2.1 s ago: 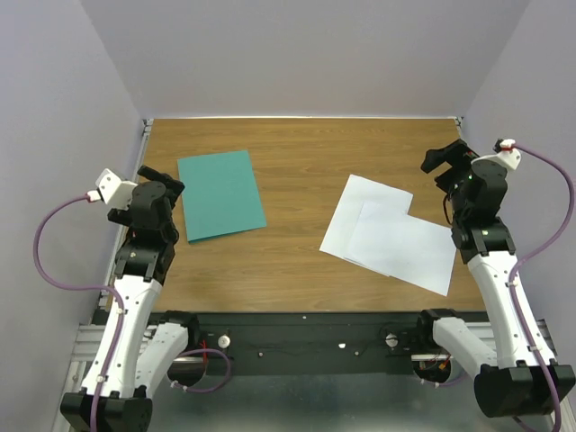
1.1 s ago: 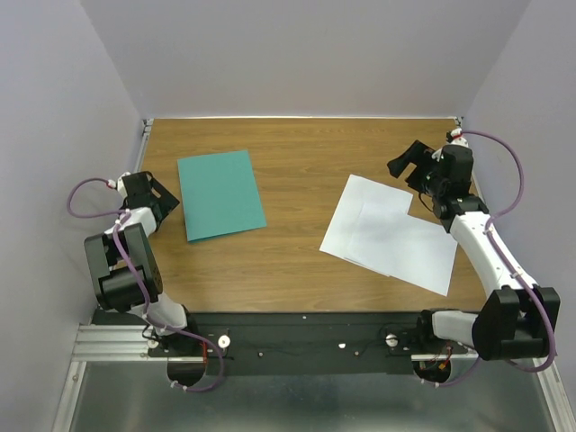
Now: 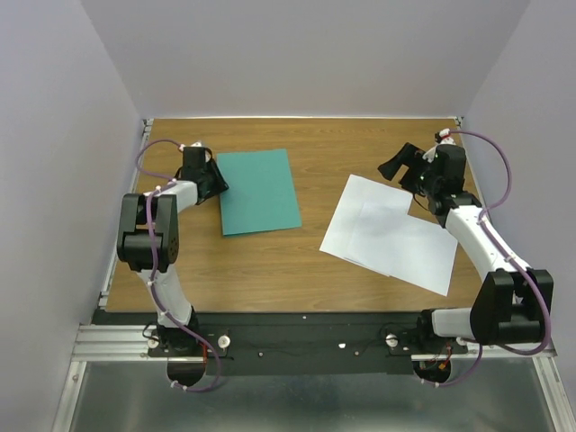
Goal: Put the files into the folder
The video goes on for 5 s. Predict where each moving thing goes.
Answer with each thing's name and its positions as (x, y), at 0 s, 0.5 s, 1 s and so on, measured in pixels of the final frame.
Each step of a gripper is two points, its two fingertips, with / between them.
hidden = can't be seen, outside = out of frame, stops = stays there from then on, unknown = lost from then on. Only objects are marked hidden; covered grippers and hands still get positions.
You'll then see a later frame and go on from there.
teal folder: (258, 192) (279, 197) (279, 197) (279, 197) (279, 197) (279, 197) (279, 197) (279, 197) (280, 195) (281, 190) (283, 186)
robot's left gripper: (218, 190)/(226, 186) (234, 196)/(252, 189) (232, 38)/(269, 43) (290, 133)/(307, 161) (266, 201)/(267, 229) (274, 214)/(273, 242) (271, 221)/(269, 248) (269, 221)/(268, 241) (269, 228)/(269, 235) (272, 222)/(272, 222) (274, 214)/(274, 214)
robot's right gripper: (381, 167)/(404, 178) (375, 168)/(396, 178) (381, 175)/(403, 185) (388, 181)/(411, 193) (383, 187)/(406, 200) (383, 187)/(406, 199) (383, 187)/(406, 199) (383, 187)/(406, 199) (380, 187)/(403, 199) (367, 183)/(386, 195) (321, 191)/(337, 204)

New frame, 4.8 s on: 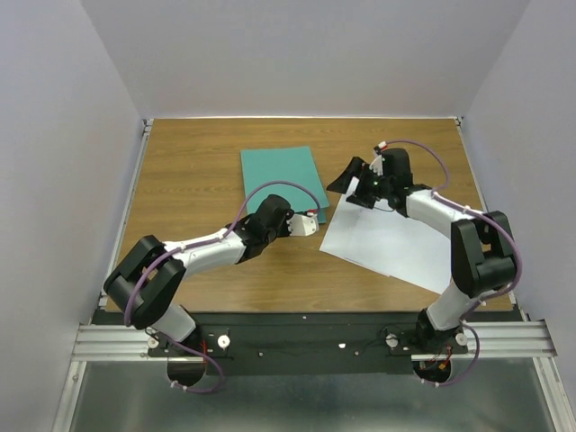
teal folder: (283, 186) (284, 186) (286, 179) (296, 170) (283, 166) (256, 182) (248, 203) (248, 203) (248, 203) (248, 204) (263, 206)
robot's left gripper: (274, 216)/(274, 216) (274, 215)/(274, 215) (276, 201)/(281, 220) (297, 64)/(325, 88) (212, 145)/(245, 134) (154, 216)/(177, 192) (165, 230)/(189, 206) (186, 235)/(205, 213) (191, 233)/(209, 213) (194, 235)/(213, 215) (201, 233)/(219, 215)
robot's right gripper: (329, 187)/(347, 199) (310, 189)/(322, 201) (309, 194)/(309, 194) (304, 166)/(304, 166) (286, 169)/(286, 169) (246, 225)/(254, 215) (232, 258)/(244, 228) (247, 200)/(266, 181) (241, 198)/(254, 183) (250, 191)/(255, 186) (268, 193)/(274, 190)

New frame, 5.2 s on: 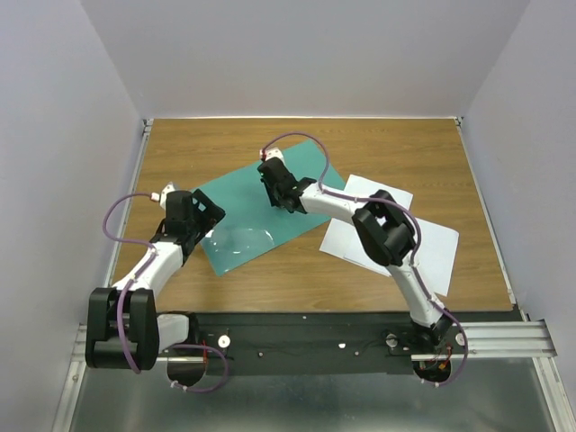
teal folder: (268, 206) (282, 207) stops
robot's left gripper: (203, 228)/(222, 210) (227, 215)/(248, 202) (238, 216)/(260, 205) (252, 209)/(275, 202) (311, 234)/(332, 235) (316, 247)/(337, 246) (316, 245)/(338, 243) (322, 245)/(344, 244) (329, 248)/(349, 246) (335, 246)/(352, 244) (337, 245)/(342, 244)
robot's right gripper: (274, 196)/(281, 194) (288, 201)/(295, 200) (289, 203)/(303, 201) (316, 171)/(346, 175) (355, 199)/(381, 209) (359, 184)/(382, 196) (368, 183)/(390, 195) stops

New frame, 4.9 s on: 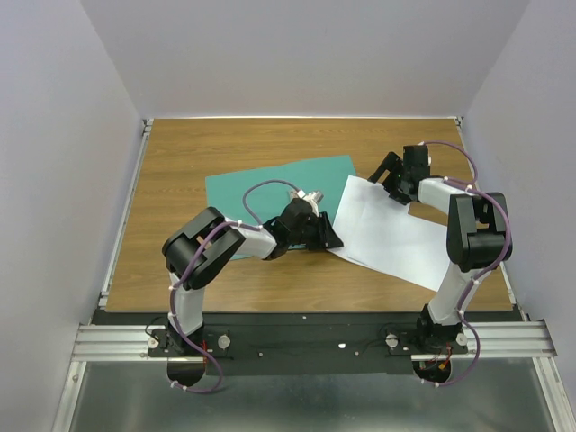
white paper sheet: (368, 224) (358, 210) (331, 176) (301, 188) (290, 198) (287, 203) (289, 212) (291, 224) (291, 230) (291, 232) (290, 235)
robot's left gripper: (336, 245)/(343, 244) (340, 242)/(340, 242) (330, 198)/(330, 198) (294, 210)/(294, 210) (287, 217)/(287, 217) (287, 223)/(287, 223) (290, 230)/(290, 230) (282, 246)/(282, 246) (278, 252)/(278, 252) (268, 260)/(268, 260) (262, 263)/(262, 263)
robot's right gripper: (370, 181)/(390, 196) (369, 181)/(389, 196) (372, 166)/(394, 178) (351, 191)/(364, 203) (320, 231)/(333, 247) (307, 225)/(316, 246) (311, 212)/(317, 233) (306, 220)/(316, 237) (297, 228)/(309, 240) (296, 233)/(307, 241) (301, 239)/(303, 240)

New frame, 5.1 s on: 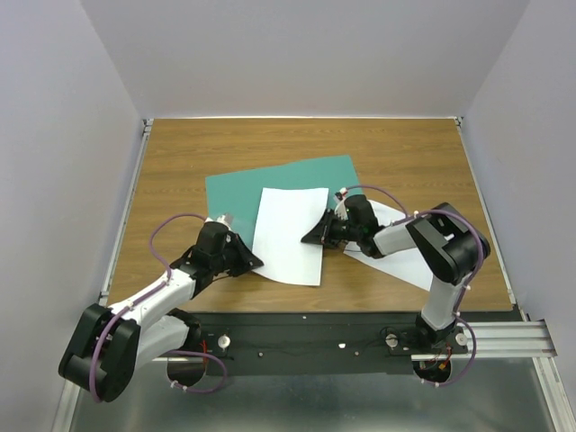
white paper sheet: (290, 236) (287, 185) (305, 178) (304, 189) (297, 187) (289, 187) (282, 189) (274, 192) (267, 195) (261, 196) (259, 199)
robot's left gripper: (260, 263)/(262, 262) (232, 226)/(254, 214) (206, 211)/(225, 195) (207, 212)/(226, 196) (208, 209)/(227, 194) (211, 208)/(229, 193) stops
robot's right gripper: (302, 239)/(304, 240) (297, 192)/(297, 192) (318, 181)/(318, 181) (314, 191)/(314, 191) (308, 191)/(308, 191) (299, 189)/(299, 189) (292, 190)/(292, 190) (284, 193)/(284, 193) (278, 197)/(278, 197) (272, 196)/(272, 196) (269, 202)/(269, 202)

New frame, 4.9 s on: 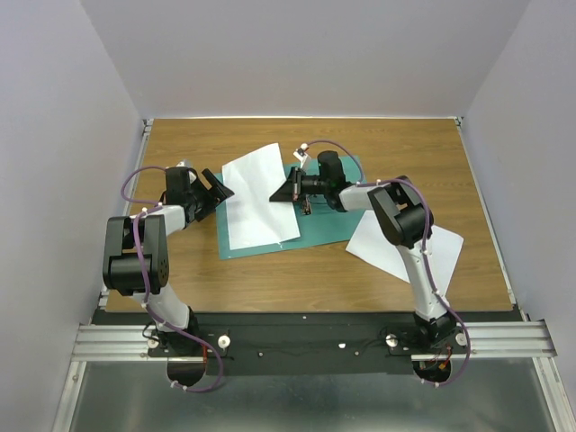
white paper sheet: (259, 198) (257, 201) (257, 202) (256, 204) (255, 204) (255, 205) (255, 206) (256, 209) stops
robot's left gripper: (215, 207)/(233, 193) (216, 207)/(233, 193) (217, 207)/(233, 193) (216, 207)/(233, 192) (216, 207)/(233, 192) (216, 207)/(233, 192) (216, 207)/(233, 192) (216, 207)/(233, 192) (216, 207)/(233, 192) (210, 212)/(228, 196) (214, 188)/(235, 174)
robot's right gripper: (270, 200)/(270, 200) (268, 202)/(268, 202) (269, 205)/(269, 205) (268, 207)/(268, 207) (267, 207)/(267, 207) (265, 207)/(265, 207) (266, 209)/(266, 209) (267, 211)/(267, 211) (265, 206)/(272, 209) (271, 193)/(291, 197) (296, 168)/(321, 172)

